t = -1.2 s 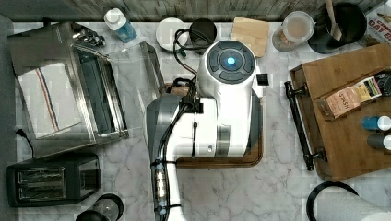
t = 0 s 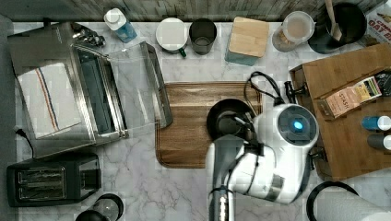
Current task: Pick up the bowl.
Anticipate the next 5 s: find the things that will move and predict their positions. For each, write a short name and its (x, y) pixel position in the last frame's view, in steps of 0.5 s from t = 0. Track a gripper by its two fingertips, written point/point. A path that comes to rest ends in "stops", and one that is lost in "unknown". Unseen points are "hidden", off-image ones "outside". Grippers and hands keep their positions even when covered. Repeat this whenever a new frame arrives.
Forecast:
black bowl: (230, 121) (230, 121) (230, 121) (230, 121) (231, 120) (232, 119) (232, 118) (212, 105) (192, 93) (176, 82) (176, 81)
gripper: (253, 144)/(246, 129) (276, 145)/(264, 119) (257, 153)/(246, 129) (248, 155)/(236, 132) (244, 159)/(235, 140) (245, 150)/(242, 143) (244, 141)/(242, 137) (246, 118)/(243, 114) (229, 95)/(224, 94) (212, 88)/(206, 88) (211, 88)/(205, 87)

